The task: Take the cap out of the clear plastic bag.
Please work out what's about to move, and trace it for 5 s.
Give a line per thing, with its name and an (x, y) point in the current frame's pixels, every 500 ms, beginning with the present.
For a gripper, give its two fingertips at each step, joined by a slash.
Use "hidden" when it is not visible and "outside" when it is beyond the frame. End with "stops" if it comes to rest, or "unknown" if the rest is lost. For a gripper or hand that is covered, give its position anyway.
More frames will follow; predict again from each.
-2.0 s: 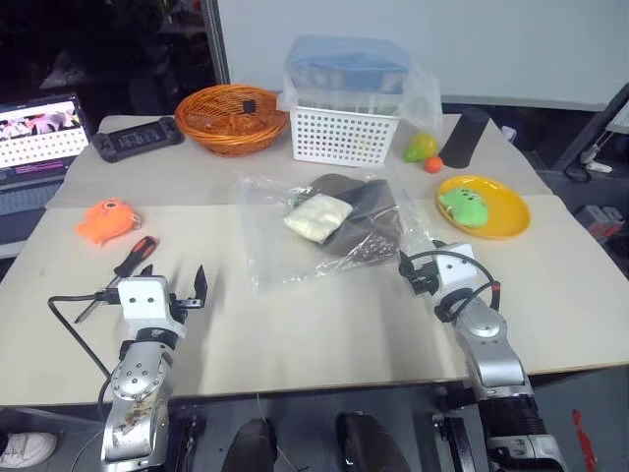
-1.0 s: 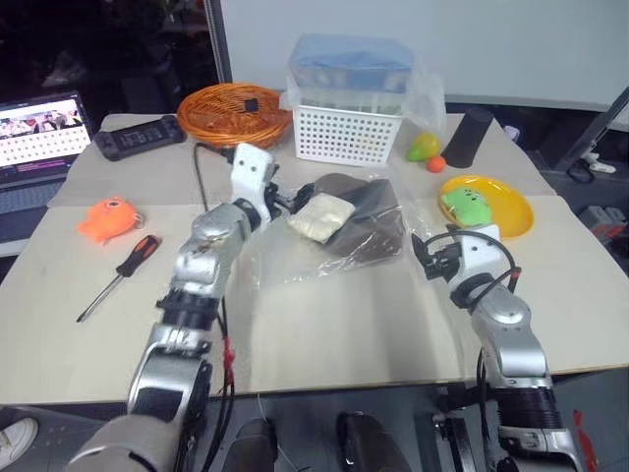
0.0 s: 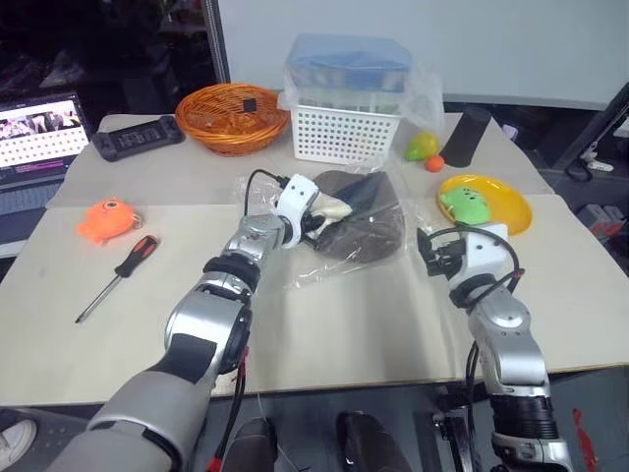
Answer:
brown cap: (354, 216) (345, 216) (351, 216) (350, 216) (350, 216) (346, 216) (334, 214) (309, 212) (267, 217) (256, 219) (256, 218)
clear plastic bag: (329, 224) (324, 226) (329, 226) (329, 226) (329, 226) (325, 226) (313, 224) (296, 228) (272, 247) (270, 237) (274, 237)
small pouch of white grains: (320, 213) (212, 164) (63, 232) (85, 279) (77, 281) (70, 283) (57, 289) (47, 295) (42, 297) (48, 294) (53, 290)
left gripper: (316, 208)/(325, 219) (209, 173)/(216, 173) (56, 229)/(73, 228) (57, 227)/(107, 225) (133, 203)/(184, 210) (198, 213)/(236, 234) (214, 245)/(244, 276) (219, 259)/(248, 289) (213, 264)/(244, 292) (221, 272)/(255, 301) (229, 270)/(261, 301)
right gripper: (418, 227)/(457, 222) (394, 227)/(429, 219) (371, 228)/(399, 215) (372, 227)/(400, 216) (361, 252)/(371, 247) (361, 258)/(365, 252) (349, 244)/(353, 238) (325, 231)/(328, 225) (298, 227)/(300, 222) (295, 210)/(299, 206) (357, 200)/(377, 185)

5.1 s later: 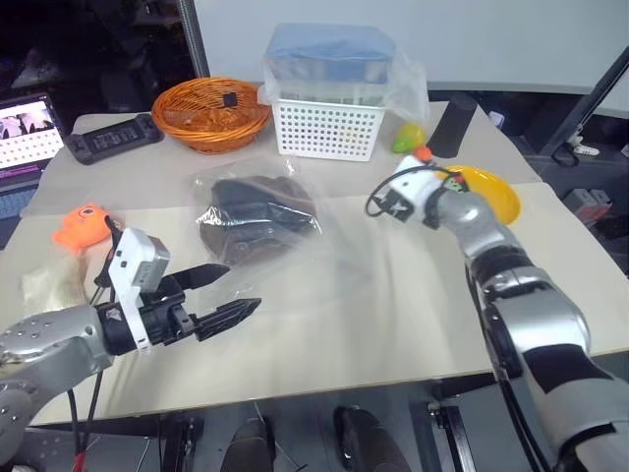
brown cap: (257, 217) (268, 217) (279, 215) (285, 209) (290, 203) (288, 203) (295, 204) (293, 203) (286, 198) (286, 199) (316, 222)
clear plastic bag: (275, 238) (285, 236) (293, 232) (299, 222) (305, 211) (297, 212) (300, 213) (297, 213) (290, 209) (288, 207) (303, 215)
small pouch of white grains: (54, 289) (68, 284) (80, 279) (82, 278) (84, 277) (65, 288) (66, 288) (62, 290) (64, 289) (67, 287) (74, 283)
black and orange screwdriver: hidden hidden (125, 274) (127, 273) (129, 272) (112, 282) (113, 282) (109, 284) (111, 283) (114, 281) (120, 277)
left gripper: (230, 268)/(261, 300) (248, 256)/(275, 284) (270, 238)/(292, 258) (282, 217)/(295, 229) (294, 196)/(298, 200) (317, 206)/(321, 210) (331, 213)/(335, 217) (334, 214)/(338, 218) (331, 214)/(335, 218) (334, 216)/(337, 220) (344, 223)/(348, 227)
right gripper: (372, 199)/(396, 181) (373, 264)/(393, 234) (358, 326)/(370, 289) (338, 286)/(347, 265) (318, 245)/(323, 240) (318, 231)/(324, 223) (304, 236)/(313, 223) (302, 222)/(313, 209) (295, 218)/(307, 206) (297, 219)/(307, 208) (332, 236)/(336, 230)

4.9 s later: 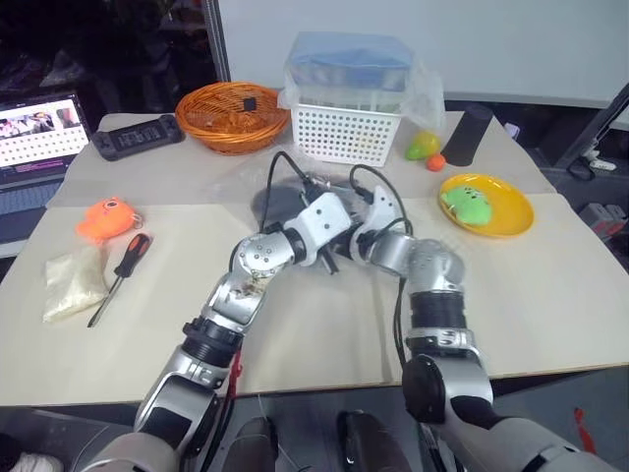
brown cap: (310, 216) (342, 245) (339, 235) (336, 225) (319, 202) (307, 201) (279, 249) (297, 219) (307, 204) (312, 209) (313, 210)
clear plastic bag: (300, 209) (316, 239) (316, 227) (316, 216) (313, 202) (301, 205) (260, 232) (285, 210) (301, 199) (305, 202) (308, 204)
small pouch of white grains: (76, 282) (67, 288) (69, 287) (70, 285) (73, 283) (68, 285) (63, 288) (63, 288) (64, 288) (68, 285) (70, 284)
left gripper: (347, 222)/(351, 226) (334, 228)/(338, 232) (322, 213)/(326, 217) (310, 198)/(314, 202) (296, 200)/(300, 204) (307, 208)/(311, 212) (306, 211)/(310, 215) (305, 209)/(309, 213) stops
right gripper: (322, 230)/(326, 224) (371, 261)/(372, 256) (366, 252)/(367, 247) (360, 243)/(361, 238) (336, 218)/(338, 213) (323, 210)/(324, 206) (298, 259)/(300, 255) (311, 229)/(313, 225) (314, 217)/(317, 212) (313, 252)/(316, 247) (321, 249)/(325, 243)

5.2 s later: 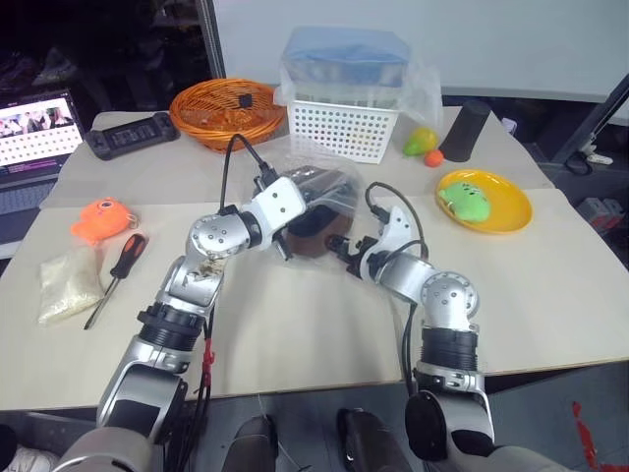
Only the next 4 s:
brown cap: (313, 210) (313, 211) (311, 213) (320, 213) (350, 241) (378, 221) (397, 70) (352, 136) (339, 206)
clear plastic bag: (309, 205) (309, 205) (302, 203) (307, 204) (332, 211) (347, 219) (349, 221) (344, 230) (332, 239)
left gripper: (307, 204)/(311, 207) (307, 204)/(311, 207) (309, 205)/(313, 209) (309, 208)/(313, 212) (310, 213)/(314, 217) (314, 219)/(317, 223) (314, 219)/(317, 222) (309, 226)/(312, 230) (282, 240)/(294, 258)
right gripper: (325, 244)/(329, 237) (330, 244)/(334, 237) (335, 239)/(338, 234) (354, 233)/(356, 229) (402, 256)/(403, 251) (453, 239)/(453, 234) (486, 96)/(487, 90) (407, 163)/(409, 158) (385, 223)/(386, 219)

